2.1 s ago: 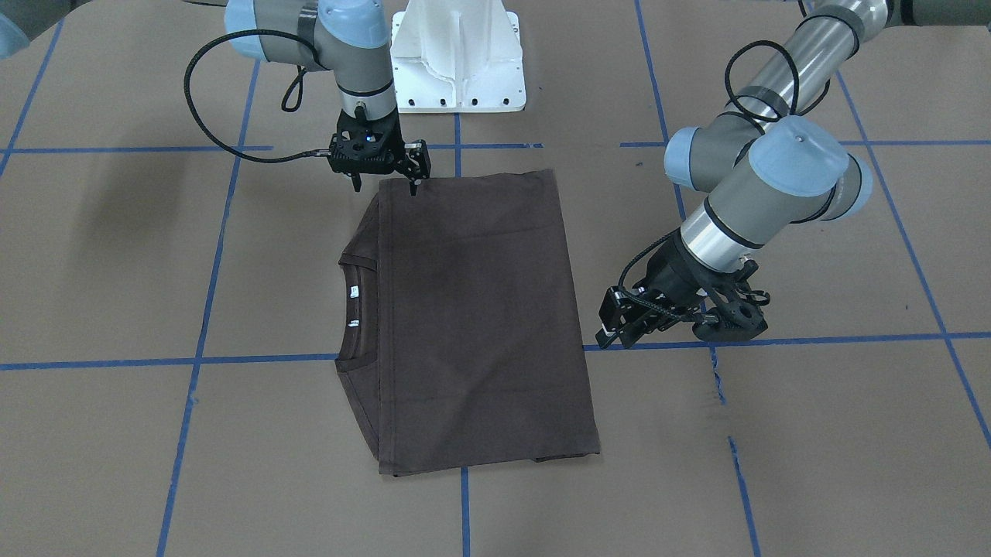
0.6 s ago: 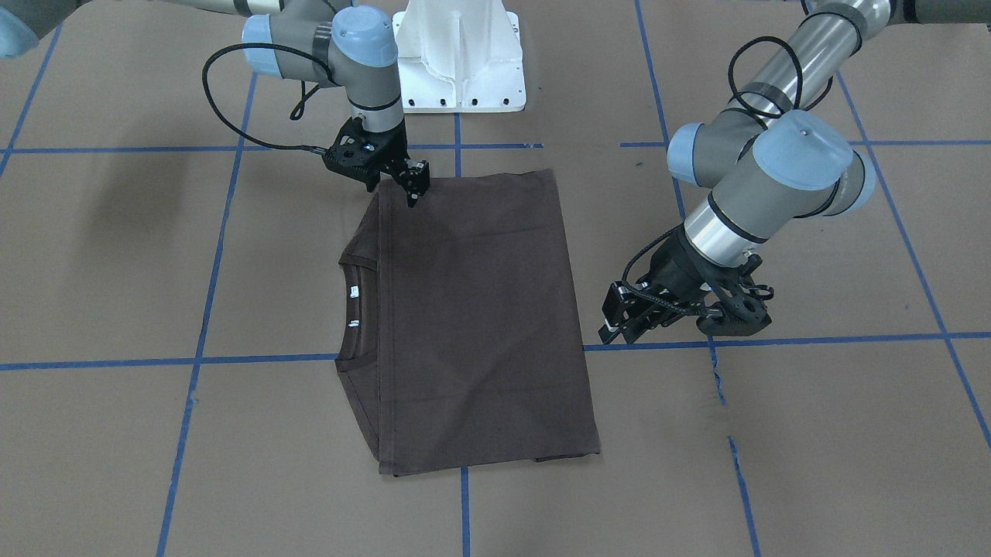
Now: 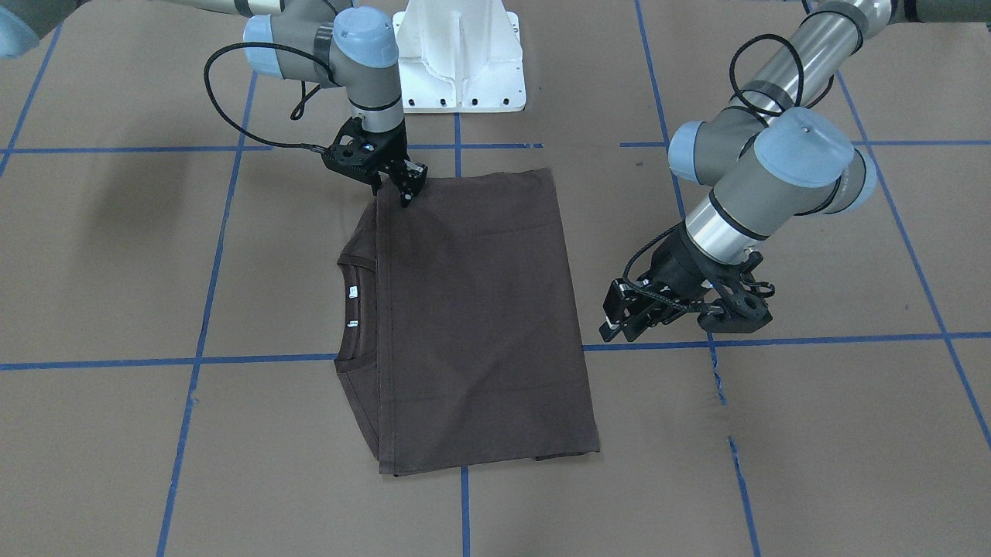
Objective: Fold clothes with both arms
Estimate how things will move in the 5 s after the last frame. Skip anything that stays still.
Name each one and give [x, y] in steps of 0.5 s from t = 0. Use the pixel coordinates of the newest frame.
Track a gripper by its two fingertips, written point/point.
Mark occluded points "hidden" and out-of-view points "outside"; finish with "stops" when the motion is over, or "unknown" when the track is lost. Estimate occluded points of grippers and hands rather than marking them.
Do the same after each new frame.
dark brown T-shirt: [468, 320] [468, 320] [464, 313] [459, 305] [455, 299] [453, 295] [451, 291] [451, 291] [449, 285] [448, 275] [446, 266]
robot's left gripper: [625, 339]/[603, 339] [624, 339]/[602, 338] [623, 338]/[601, 338] [614, 307]/[592, 308] [572, 210]/[554, 212] [554, 173]/[532, 180] [544, 154]/[525, 161] [538, 150]/[522, 155] [539, 156]/[524, 160] [532, 159]/[531, 160] [530, 127]/[529, 128]
robot's right gripper: [404, 205]/[379, 195] [401, 205]/[382, 197] [392, 202]/[390, 202] [392, 190]/[389, 189] [386, 166]/[384, 165] [387, 164]/[384, 163] [386, 164]/[384, 163] [386, 164]/[383, 163] [386, 164]/[383, 163] [386, 164]/[383, 163] [384, 138]/[381, 137]

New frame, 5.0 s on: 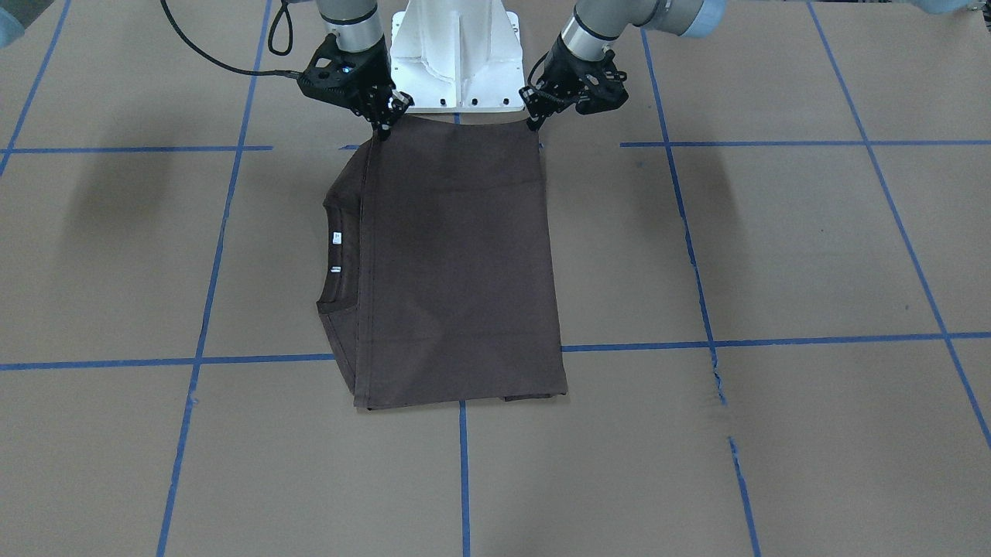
dark brown T-shirt: [446, 266] [443, 264] [441, 268] [440, 283] [440, 299] stops
robot's left gripper: [530, 131]/[529, 131] [516, 115]/[515, 115] [523, 184]/[522, 184] [531, 262]/[531, 262] [582, 356]/[573, 358] [612, 363]/[582, 369] [557, 323]/[549, 323] [501, 286]/[500, 285] [467, 302]/[467, 302] [501, 376]/[501, 376] [569, 434]/[568, 434]
robot's right gripper: [384, 140]/[382, 140] [374, 129]/[372, 128] [367, 202]/[364, 201] [375, 277]/[373, 275] [381, 393]/[356, 378] [349, 433]/[298, 403] [348, 423]/[298, 394] [347, 416]/[296, 389] [303, 385]/[255, 361] [239, 349]/[193, 329] [220, 349]/[174, 328]

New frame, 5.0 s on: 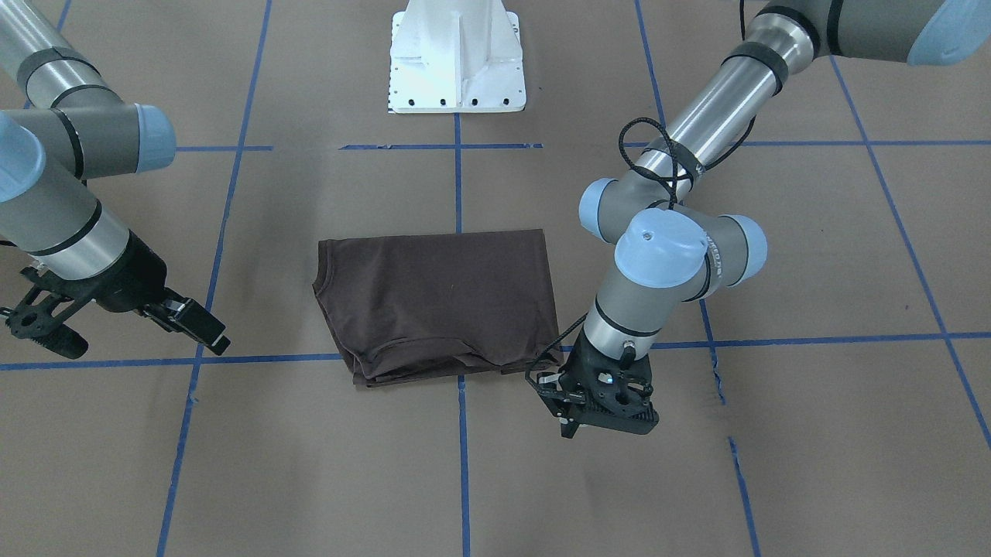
robot's left gripper: [564, 433]/[564, 433] [717, 433]/[716, 433] [918, 399]/[917, 399] outside outside outside outside outside outside outside outside
robot's right gripper: [223, 348]/[177, 327] [122, 354]/[70, 338] outside outside outside outside outside outside outside stops

